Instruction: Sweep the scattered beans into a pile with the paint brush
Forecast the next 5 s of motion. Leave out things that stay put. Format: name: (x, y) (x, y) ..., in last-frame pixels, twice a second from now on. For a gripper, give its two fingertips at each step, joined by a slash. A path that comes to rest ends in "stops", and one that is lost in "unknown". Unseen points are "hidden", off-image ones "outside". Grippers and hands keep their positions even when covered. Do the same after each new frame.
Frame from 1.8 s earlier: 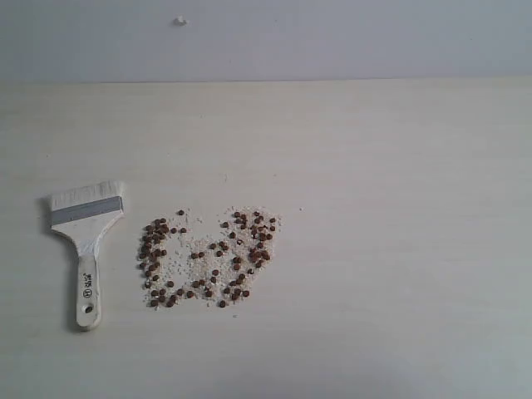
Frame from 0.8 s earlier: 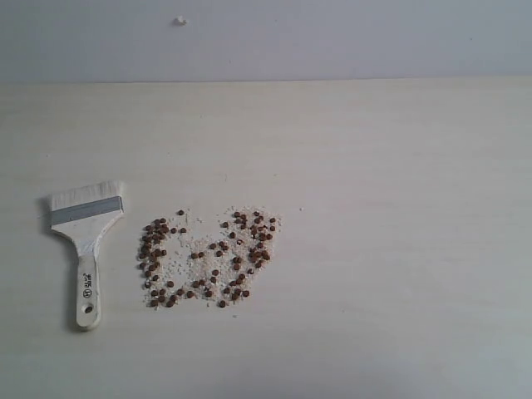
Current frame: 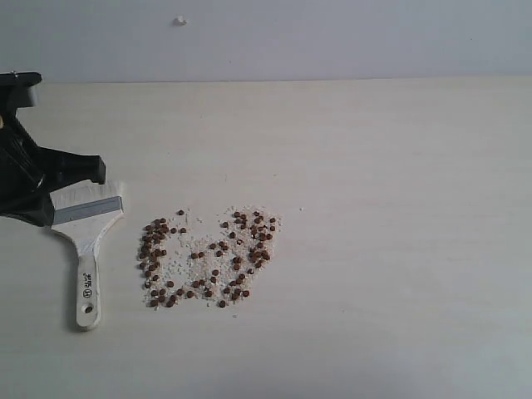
white paint brush: (87, 239) (87, 239) (87, 239) (87, 239) (87, 239) (87, 239) (88, 239) (88, 239) (88, 239) (90, 238) (114, 222)
robot's left gripper: (49, 217)/(49, 217) (34, 255)/(99, 245) (58, 289)/(121, 273) (61, 281)/(120, 264) (49, 264)/(106, 252) (65, 265)/(119, 253) (79, 266)/(126, 255) (69, 275)/(117, 264) (63, 276)/(111, 263) (80, 273)/(104, 267) (77, 253)/(102, 250)

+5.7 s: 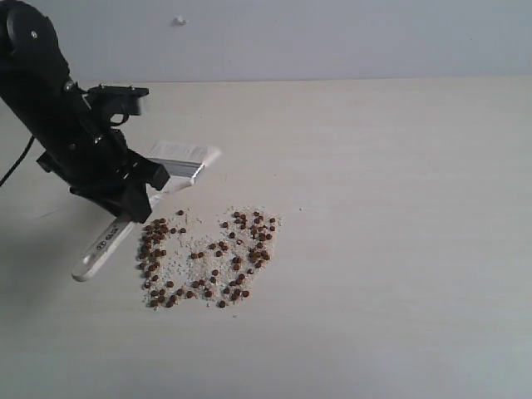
white paint brush: (154, 195) (168, 190) (163, 177) (166, 175) (187, 170) (202, 165) (226, 189) (227, 188) (229, 188) (234, 180) (252, 149)
robot's left gripper: (126, 216)/(146, 220) (142, 208)/(159, 212) (137, 193)/(152, 199) (138, 192)/(151, 200) (165, 188)/(177, 194) (189, 181)/(202, 185) (215, 201)/(227, 208) (216, 201)/(229, 208) (216, 201)/(229, 208) (216, 199)/(229, 205) (213, 46)/(250, 75)
robot's right gripper: outside outside (402, 75)/(403, 74) (313, 168)/(306, 125) (274, 176)/(256, 116) (265, 173)/(247, 114) (267, 173)/(248, 119) (262, 175)/(246, 128) (260, 176)/(249, 142) (258, 172)/(252, 155) (262, 165)/(260, 152)

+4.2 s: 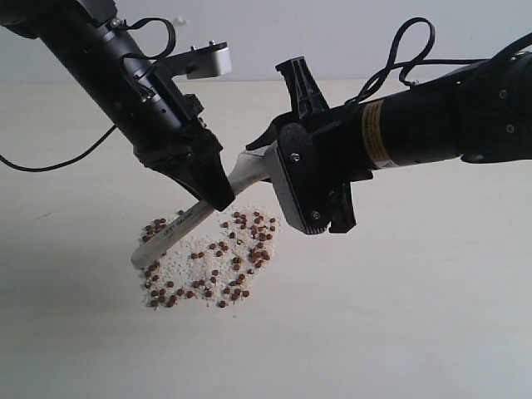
white paint brush: (229, 188) (238, 174) (272, 110) (309, 61) (317, 52) (296, 48) (271, 46) (263, 45) (254, 44) (249, 44) (248, 45)
robot's left gripper: (216, 201)/(229, 208) (213, 196)/(234, 207) outside outside outside outside outside outside outside outside outside
robot's right gripper: (259, 174)/(249, 144) (256, 168)/(252, 156) (263, 116)/(268, 106) (313, 62)/(316, 61) (312, 42)/(315, 42) (269, 56)/(272, 55) (256, 41)/(259, 41) (236, 39)/(239, 38) stops

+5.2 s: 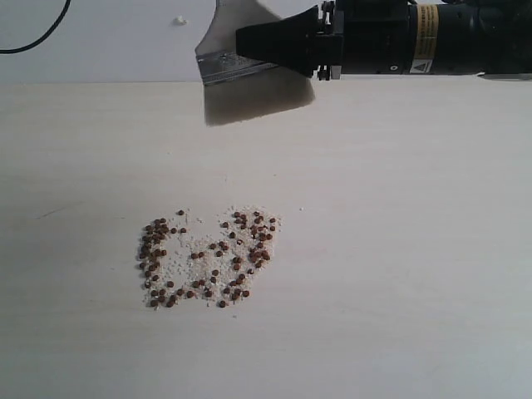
white paint brush: (248, 46) (250, 72) (254, 88) (252, 91) (244, 94) (283, 81) (362, 67) (357, 44) (351, 21) (359, 58) (431, 75)
robot's left gripper: outside outside outside outside outside outside outside (44, 39)/(44, 39) outside outside outside
robot's right gripper: (234, 40)/(241, 38) (230, 30)/(241, 21) (229, 28)/(237, 21) (232, 27)/(235, 24) (228, 21)/(231, 20) (269, 25)/(275, 22) (337, 25)/(344, 20) outside outside (323, 1)/outside (410, 7)/(422, 2)

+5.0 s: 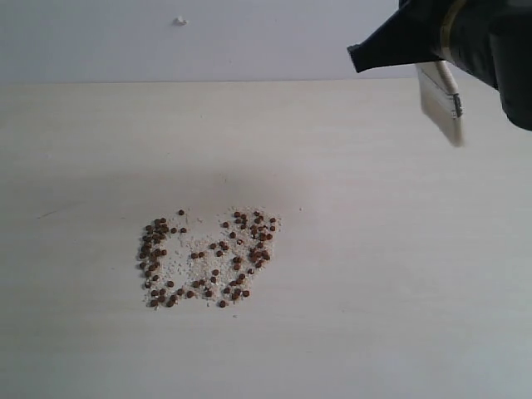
white paint brush: (431, 75) (394, 101) (357, 104) (355, 58) (346, 47) (277, 80) (209, 113) (150, 144) (133, 166) (145, 199) (193, 185)
robot's right gripper: (410, 7)/(422, 2) (305, 63)/(313, 53) (328, 83)/(336, 77) (312, 5)/outside outside (323, 8)/(333, 2) (257, 31)/(268, 32) (155, 99)/(166, 103) (147, 123)/(157, 126) (164, 158)/(172, 162) (208, 141)/(218, 144)

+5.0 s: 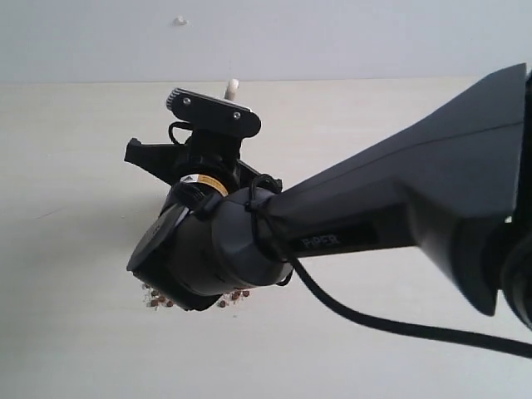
white paint brush: (193, 185) (181, 195) (170, 206) (160, 210) (130, 223) (131, 262) (150, 280) (170, 264) (200, 231) (191, 211) (277, 145)
brown beans and white grains: (211, 258) (215, 257) (219, 257) (223, 256) (225, 256) (225, 256) (225, 256) (227, 254) (231, 248) stops
robot's right gripper: (208, 141)/(218, 144) (136, 136)/(147, 139) (131, 183)/(142, 183) (177, 162)/(187, 161) (107, 162)/(119, 159) (102, 230)/(114, 223) (111, 246)/(121, 237) (137, 231)/(146, 223) (172, 193)/(180, 187) (142, 178)/(152, 170) (251, 105)/(261, 100)

